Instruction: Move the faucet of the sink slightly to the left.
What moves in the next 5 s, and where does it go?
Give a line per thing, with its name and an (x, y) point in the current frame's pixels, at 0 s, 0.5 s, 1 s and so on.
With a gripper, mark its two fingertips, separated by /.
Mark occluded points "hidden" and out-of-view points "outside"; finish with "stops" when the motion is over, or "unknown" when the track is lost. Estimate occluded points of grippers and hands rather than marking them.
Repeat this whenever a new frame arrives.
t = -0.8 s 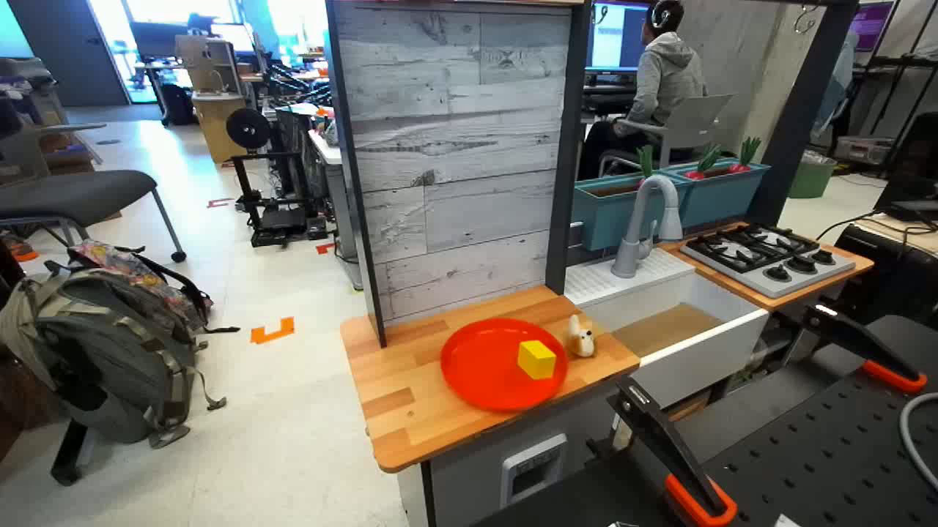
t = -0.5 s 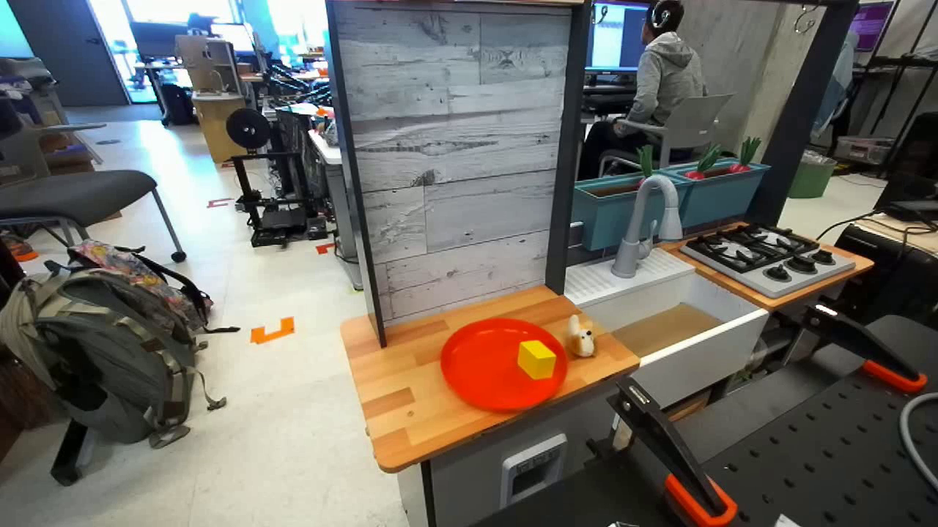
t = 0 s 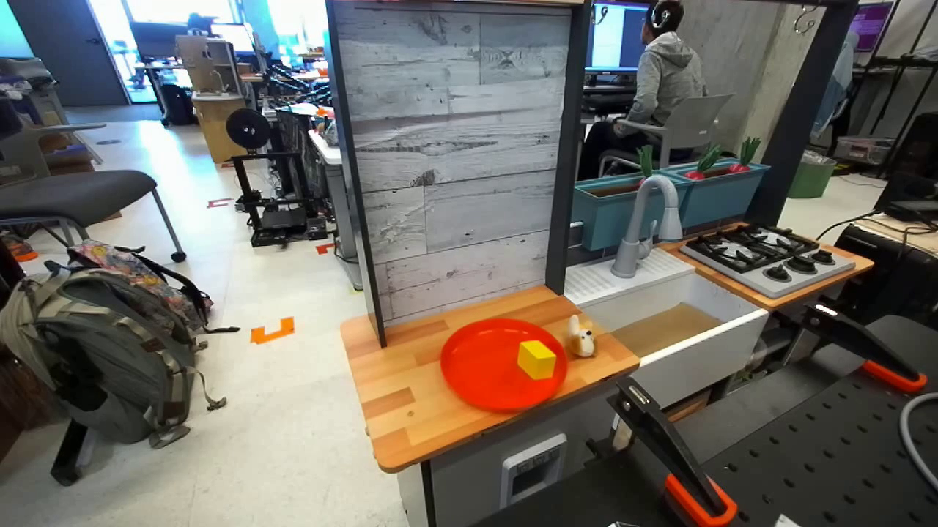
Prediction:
gripper: outside outside (737, 37)/(665, 22) (716, 122)/(655, 114) (714, 125)/(654, 119) (712, 156)/(657, 156) (709, 188)/(658, 192) (697, 200)/(661, 204) (675, 207)/(663, 208) (668, 210)/(656, 209) (656, 209)/(643, 207)

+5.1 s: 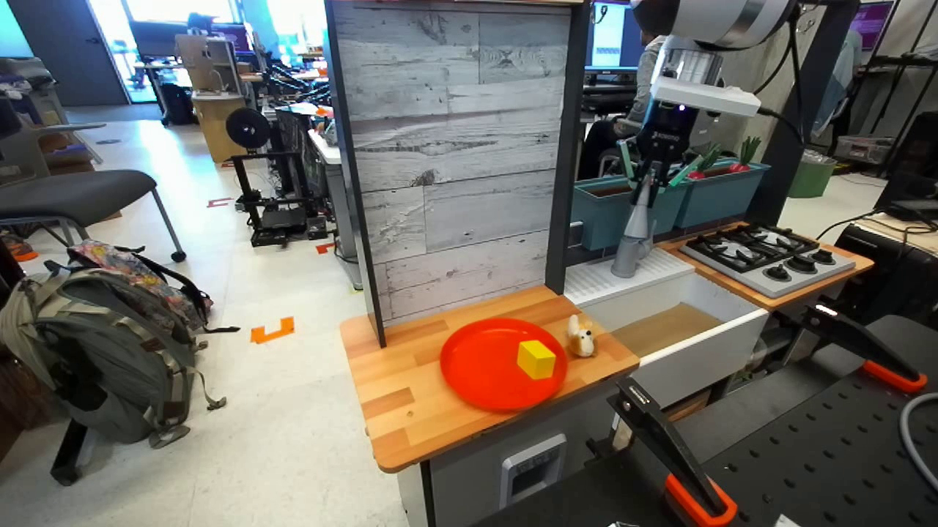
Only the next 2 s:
gripper: (647, 207)/(634, 205) (637, 205)/(624, 202) (625, 202)/(613, 198) (620, 201)/(595, 191) (624, 199)/(579, 178)

